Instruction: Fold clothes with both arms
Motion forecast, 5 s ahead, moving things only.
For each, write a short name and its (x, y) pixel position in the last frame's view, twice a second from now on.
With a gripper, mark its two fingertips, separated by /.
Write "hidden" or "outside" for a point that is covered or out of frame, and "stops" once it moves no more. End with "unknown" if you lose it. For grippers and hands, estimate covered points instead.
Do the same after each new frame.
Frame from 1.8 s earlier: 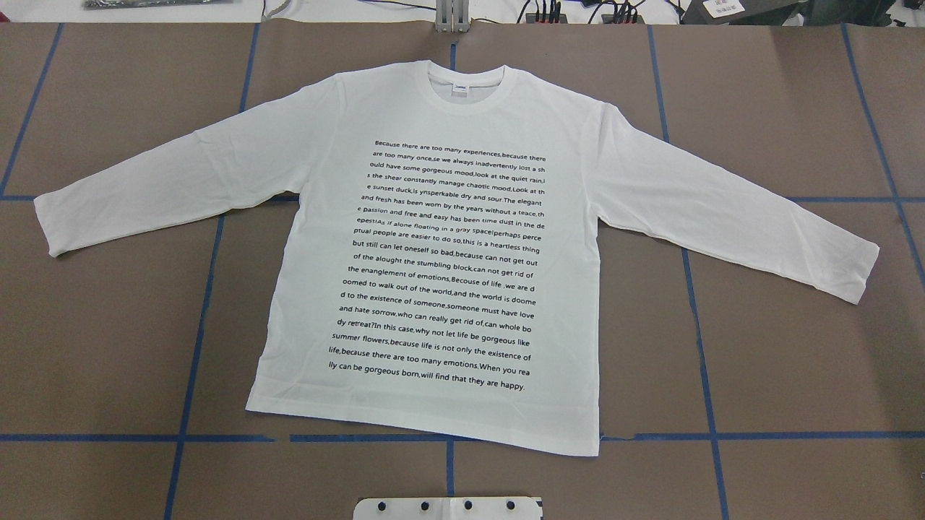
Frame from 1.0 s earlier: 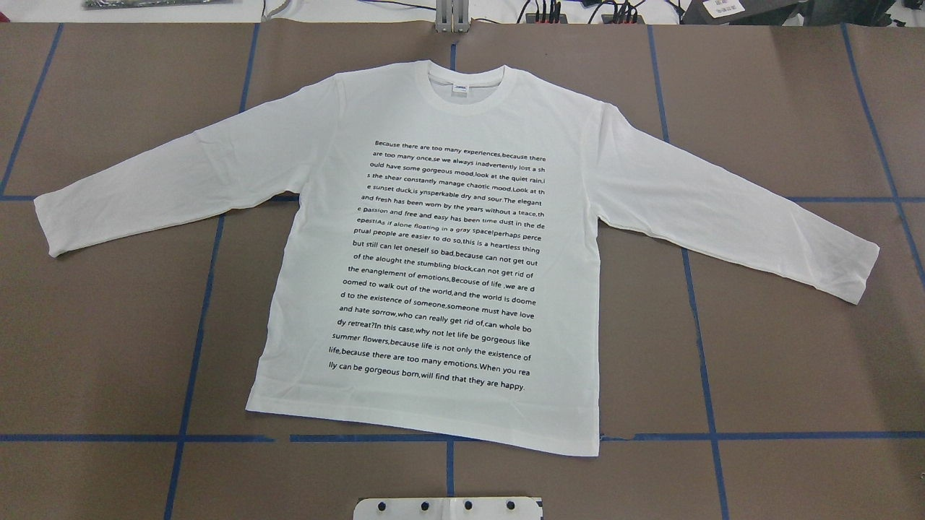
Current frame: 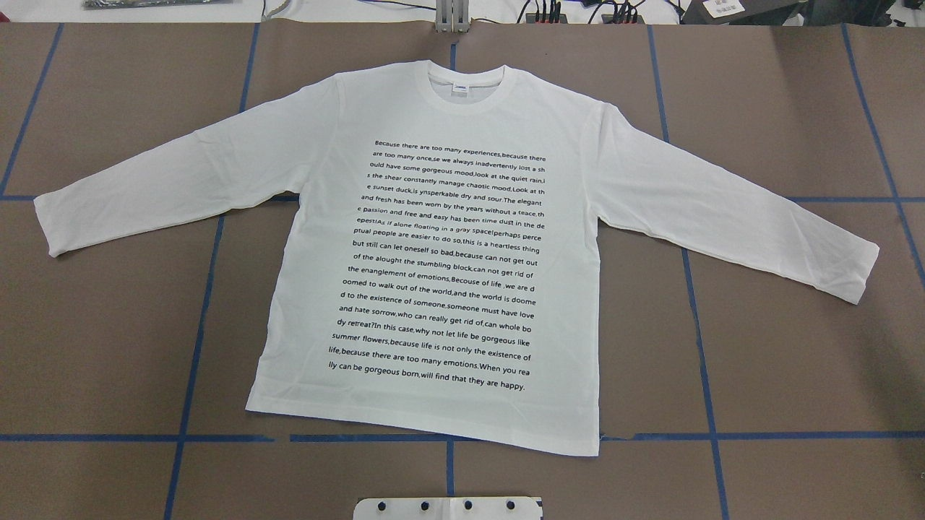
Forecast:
white long-sleeve shirt: (447, 241) (447, 241) (447, 241) (447, 241) (447, 241) (447, 241) (447, 241) (446, 241) (442, 239) (433, 237) (421, 240)
robot's right gripper: outside (917, 221)/outside (867, 257)/(916, 265) (856, 272)/(893, 279) (851, 278)/(883, 282) (849, 281)/(874, 285) (858, 284)/(859, 284) (851, 267)/(852, 267) (818, 181)/(818, 181) (699, 96)/(700, 96) (540, 59)/(541, 60)

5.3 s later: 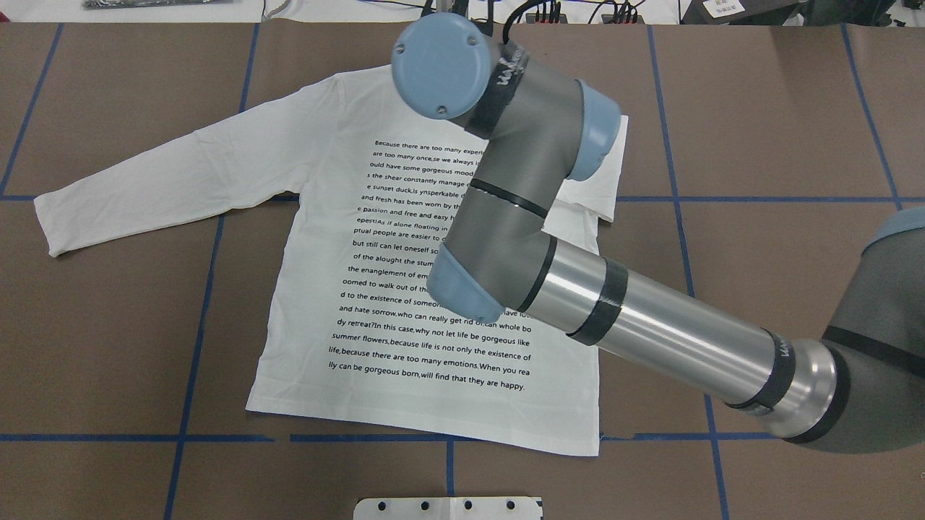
robot's left gripper: outside outside outside outside outside outside outside/(6, 161) outside/(29, 191) (12, 214)/(56, 225) (54, 245)/(93, 255) (54, 251)/(87, 260)
robot's right gripper: (452, 71)/(452, 71) (379, 116)/(380, 116) (344, 137)/(344, 137) (316, 142)/(321, 143) (299, 125)/(350, 138) (402, 80)/(459, 92) (575, 75)/(634, 76) (772, 106)/(832, 100) (809, 114)/(870, 108) stops

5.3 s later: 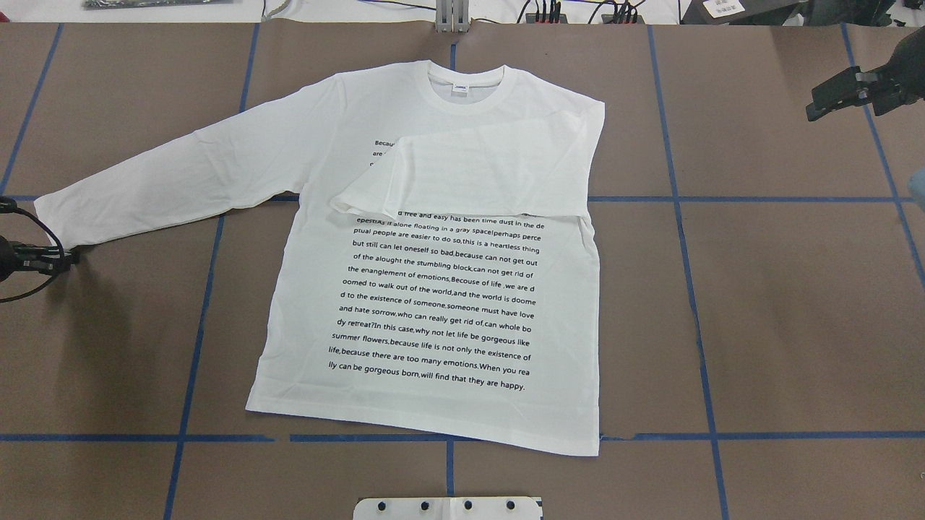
white long-sleeve shirt: (409, 247) (413, 247) (417, 247) (425, 249) (437, 253) (441, 256) stops
robot's left gripper: (61, 254)/(82, 259) (73, 237)/(74, 238) (86, 168)/(87, 168) (192, 121)/(193, 121) (378, 128)/(379, 128) (484, 143)/(485, 143) (526, 203)/(526, 202) (520, 231)/(547, 230) (450, 218)/(504, 229) (317, 226)/(369, 241) (218, 287)/(270, 300)
robot's right gripper: (811, 115)/(872, 109) (811, 115)/(872, 109) (810, 116)/(872, 110) (811, 115)/(873, 110) (812, 116)/(874, 111) (812, 116)/(875, 111) (813, 116)/(875, 111) (809, 114)/(871, 110) (766, 127)/(825, 125) (683, 203)/(743, 211) (659, 315)/(722, 326)

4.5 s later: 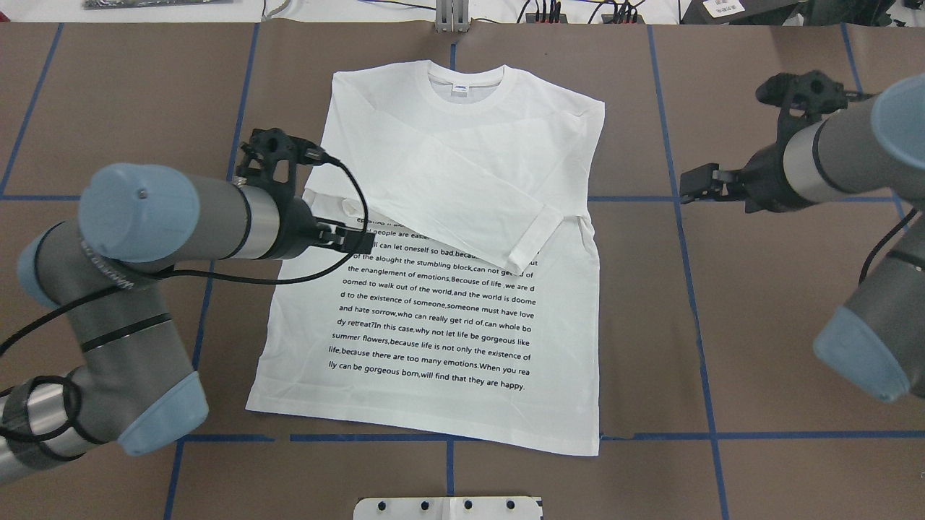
robot's left gripper: (326, 223)/(378, 238) (220, 283)/(273, 295) (212, 341)/(263, 350) (229, 367)/(261, 373) (236, 383)/(267, 390) (255, 391)/(277, 396) (268, 396)/(269, 396) (265, 391)/(266, 391) (273, 389)/(274, 389) stops
robot's right gripper: (687, 195)/(747, 203) (660, 310)/(723, 321) (651, 352)/(715, 362) (651, 355)/(715, 366) (650, 356)/(714, 367) (650, 358)/(713, 369) (647, 362)/(711, 372) (634, 377)/(697, 388) (593, 423)/(644, 436) (572, 448)/(606, 458) (573, 441)/(605, 450)

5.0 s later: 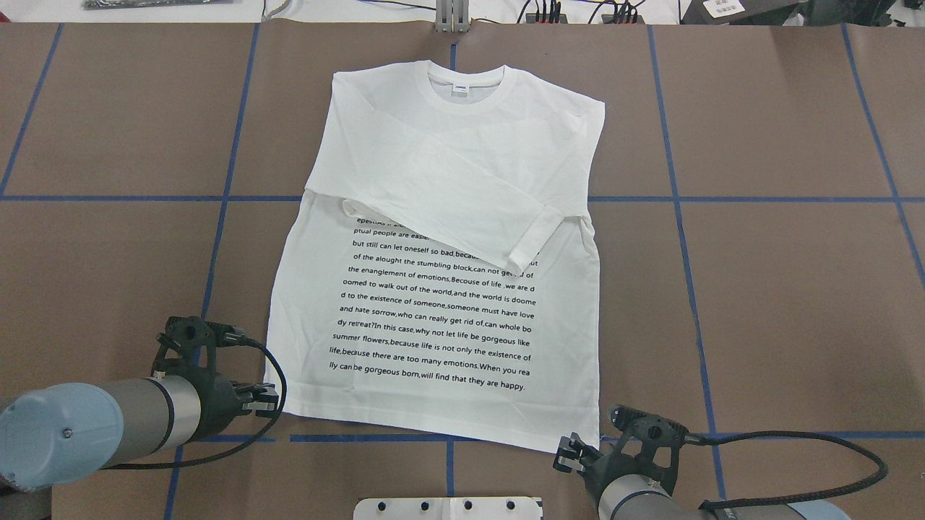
white long-sleeve shirt: (444, 260) (444, 260) (444, 260) (444, 260) (444, 260) (444, 260) (444, 260) (445, 260) (450, 280) (439, 332) (434, 291)
robot's left gripper: (273, 389)/(274, 389) (273, 389)/(273, 389) (272, 389)/(272, 390) (271, 390)/(272, 390) (271, 389)/(271, 389) (271, 389)/(271, 389) (271, 389)/(271, 389) (273, 389)/(273, 389) (268, 404)/(268, 404) (215, 438)/(216, 438) (238, 281)/(238, 281)
robot's right gripper: (573, 440)/(605, 449) (573, 430)/(604, 439) (561, 427)/(591, 436) (568, 422)/(598, 431) (573, 429)/(604, 437) (574, 435)/(601, 442) (577, 438)/(599, 444) (585, 427)/(587, 428) (623, 421)/(626, 422) (671, 426)/(674, 426) (647, 302)/(650, 303)

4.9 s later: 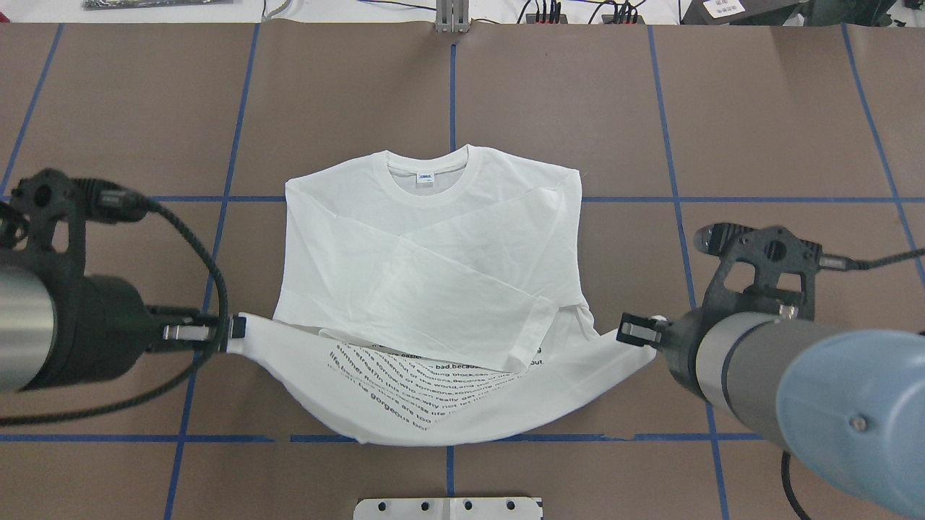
white long-sleeve shirt: (437, 300) (427, 261) (422, 236) (426, 239) (429, 239) (429, 238) (429, 238) (429, 238) (429, 238) (404, 230) (371, 209)
robot's left gripper: (239, 330)/(239, 330) (220, 148)/(221, 148) (251, 122)/(251, 122) (287, 147)/(287, 147) (295, 148)/(296, 148) (262, 194)/(300, 202) (265, 276)/(316, 280) (273, 312)/(320, 314) (298, 326)/(310, 326) (255, 260)/(257, 260) (213, 143)/(215, 143)
robot's right gripper: (652, 335)/(655, 336) (616, 206)/(619, 207) (591, 158)/(593, 158) (584, 162)/(586, 162) (562, 154)/(584, 158) (576, 154)/(632, 159) (582, 156)/(640, 161) (582, 155)/(640, 161) (581, 155)/(639, 161) (579, 157)/(637, 163) (567, 166)/(625, 173)

